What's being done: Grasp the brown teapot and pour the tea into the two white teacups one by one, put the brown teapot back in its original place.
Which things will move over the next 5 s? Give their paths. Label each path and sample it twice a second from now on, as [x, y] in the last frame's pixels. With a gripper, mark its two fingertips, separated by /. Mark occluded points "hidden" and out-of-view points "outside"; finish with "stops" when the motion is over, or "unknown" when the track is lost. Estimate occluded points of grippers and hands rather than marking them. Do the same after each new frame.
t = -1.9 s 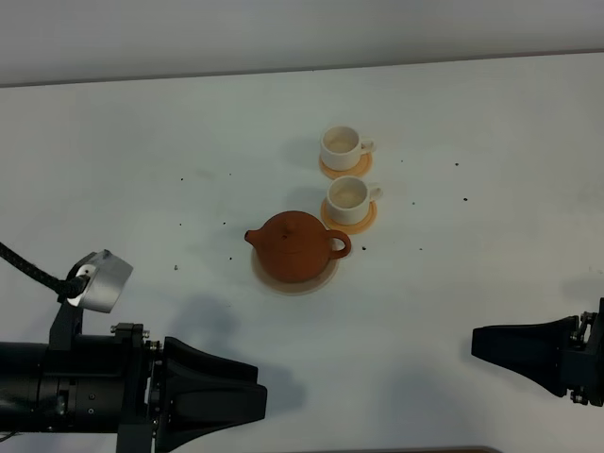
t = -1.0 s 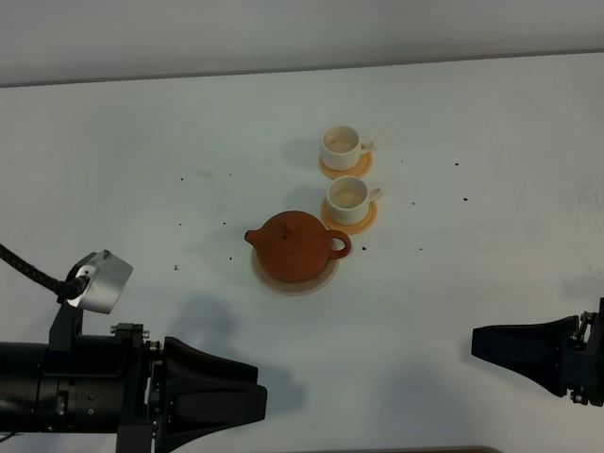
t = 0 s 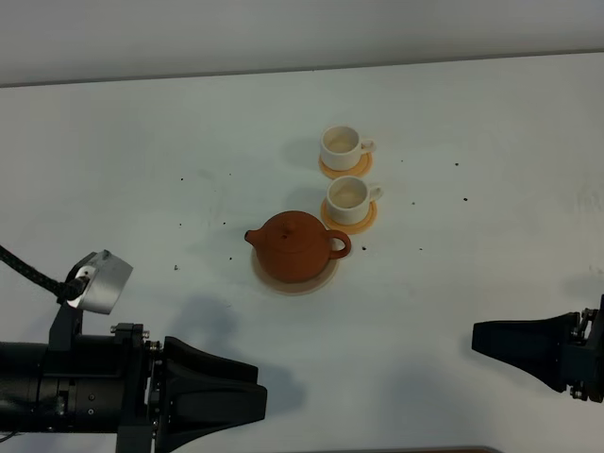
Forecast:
left gripper: [265, 402]/[257, 379] [266, 340]/[256, 321] [263, 234]/[255, 226] [313, 242]/[299, 216] [347, 240]/[328, 203] [371, 242]/[355, 212] [392, 249]/[379, 225] [391, 249]/[378, 225] [389, 248]/[378, 225] [383, 250]/[366, 227] [375, 249]/[353, 226]
right gripper: [473, 341]/[475, 330] [491, 270]/[494, 260] [530, 229]/[532, 218] outside outside outside outside outside outside outside outside

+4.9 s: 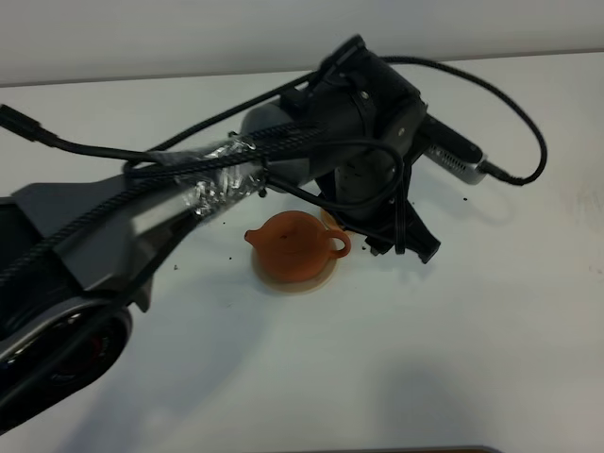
brown teapot: [295, 246] [295, 246] [295, 246] [296, 248] [297, 253] [297, 254] [297, 255] [295, 257] [293, 260] [291, 263] [288, 263]
round beige saucer: [294, 257] [294, 257] [294, 257] [295, 258] [296, 261] [296, 262] [296, 262] [296, 265] [295, 267] stops
left gripper: [376, 252]/[353, 229] [374, 234]/[351, 213] [379, 251]/[353, 230] [373, 264]/[343, 240] [364, 279]/[335, 253] [373, 284]/[344, 258] [377, 293]/[348, 269] [362, 302]/[333, 278] [351, 308]/[323, 283] [339, 314]/[313, 287] [328, 320]/[302, 292]

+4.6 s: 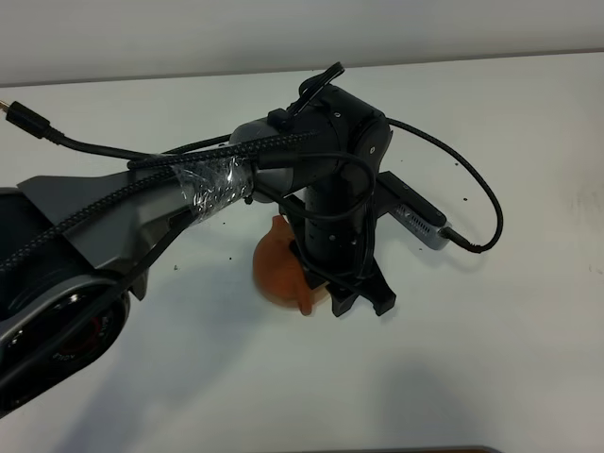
left gripper: [338, 315]/[311, 288] [327, 321]/[301, 293] [316, 326]/[291, 298] [317, 322]/[290, 295] [333, 306]/[301, 282] [277, 308]/[240, 293] [273, 312]/[237, 300] [277, 309]/[241, 300] [280, 304]/[244, 298] [285, 296]/[250, 290] [289, 298]/[254, 292]

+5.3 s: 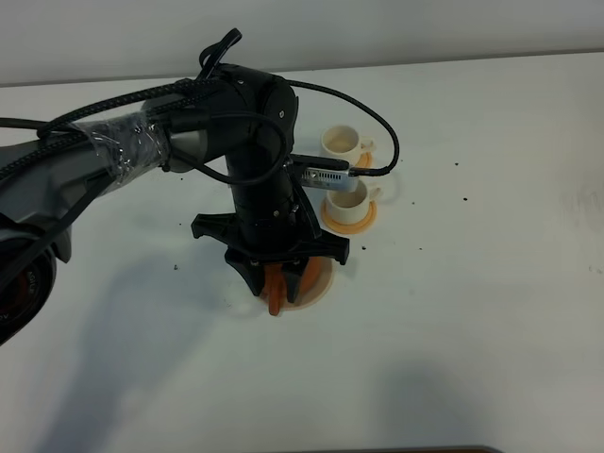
brown teapot: [285, 262] [285, 262] [286, 258] [285, 253] [285, 250] [280, 244] [274, 221] [267, 184] [271, 159] [278, 155] [285, 152]
left gripper: [292, 302]/[257, 295] [286, 303]/[261, 298] [277, 297]/[263, 294] [272, 287]/[258, 284] [269, 282]/[256, 278] [262, 275]/[249, 270] [250, 252]/[238, 245] [233, 213]/[223, 205] [228, 181]/[221, 171] [236, 163]/[234, 152] [244, 156]/[243, 145]

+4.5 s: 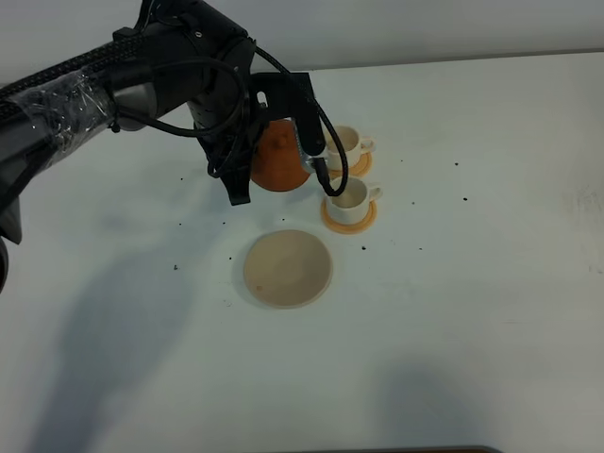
brown teapot: [278, 155] [286, 152] [293, 149] [295, 148] [286, 147] [293, 156] [293, 157] [293, 158] [293, 159] [294, 155] [296, 153]
left gripper: [236, 162]/[234, 151] [244, 156]/[243, 145] [253, 150]/[253, 138] [255, 146]/[255, 135] [245, 143]/[247, 132] [253, 146]/[257, 135] [254, 145]/[258, 134] [254, 144]/[260, 133] [255, 143]/[261, 132] [256, 138]/[262, 128] [258, 136]/[265, 125]

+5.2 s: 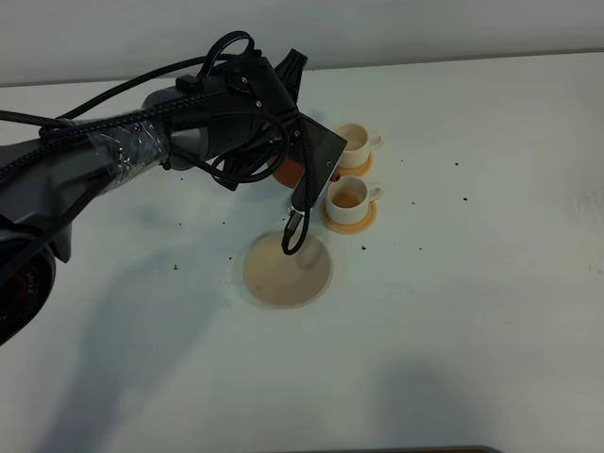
brown teapot: [297, 152] [301, 156] [298, 148] [300, 146] [302, 143] [304, 139] [307, 136] [309, 135] stops
left gripper: [260, 135]/[266, 125] [264, 138]/[271, 127] [263, 130]/[270, 120] [266, 127]/[274, 116] [269, 123]/[277, 113] [272, 119]/[280, 108] [276, 115]/[284, 105] [279, 113]/[287, 103] [282, 111]/[290, 102] stops

